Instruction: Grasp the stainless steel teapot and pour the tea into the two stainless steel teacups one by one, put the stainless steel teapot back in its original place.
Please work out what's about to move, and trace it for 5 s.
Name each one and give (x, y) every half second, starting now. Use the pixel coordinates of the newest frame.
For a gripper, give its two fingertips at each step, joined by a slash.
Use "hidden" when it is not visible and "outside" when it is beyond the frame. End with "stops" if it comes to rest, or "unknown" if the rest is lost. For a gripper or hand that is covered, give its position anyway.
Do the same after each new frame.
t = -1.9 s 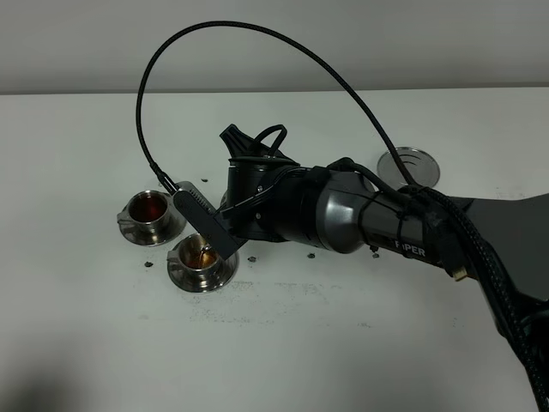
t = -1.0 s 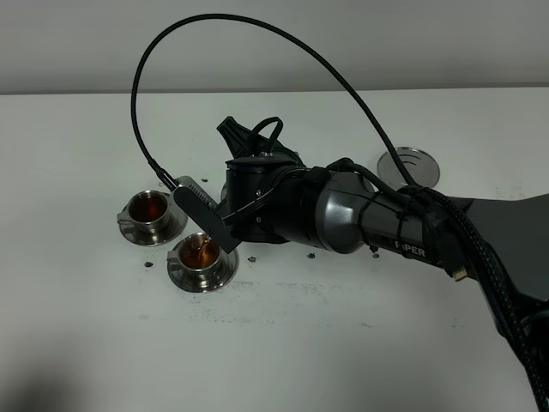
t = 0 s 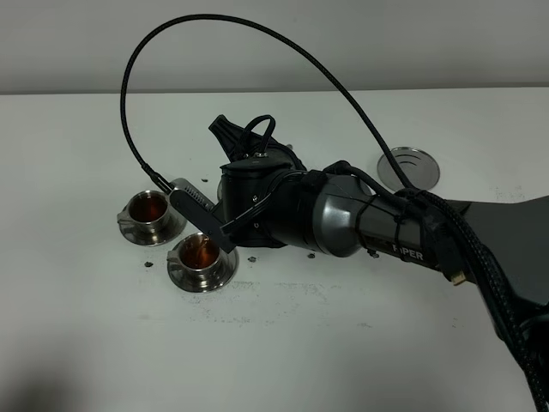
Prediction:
stainless steel teapot: (249, 192) (250, 192) (250, 192) (246, 192) (242, 192) (244, 187) (256, 174) (265, 198) (272, 238) (281, 264) (314, 185)
black robot gripper: (276, 179)/(267, 169) (276, 179)/(267, 168) (276, 178)/(267, 167) (272, 177)/(262, 167) (267, 177)/(258, 167) (274, 178)/(265, 168) (294, 179)/(291, 169) (303, 213)/(305, 203) (305, 261)/(312, 252) (311, 294)/(321, 286) (346, 221)/(356, 213)

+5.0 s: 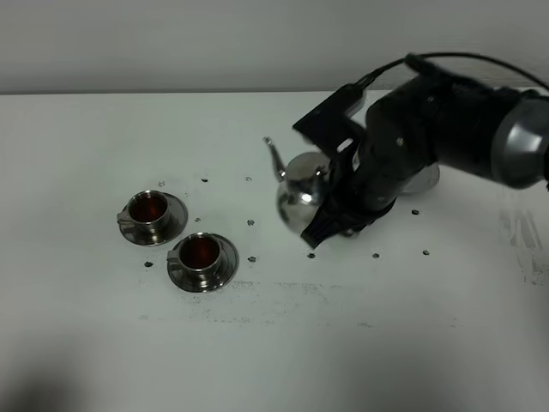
stainless steel teapot: (306, 192) (397, 110) (406, 123) (416, 136) (414, 149) stops
black robot gripper: (340, 227)/(350, 220) (416, 150)/(427, 145) (423, 159)/(434, 154) (430, 168)/(440, 164) (429, 180)/(439, 176) (420, 179)/(439, 172) (440, 150)/(469, 142) (483, 105)/(517, 99) outside outside outside

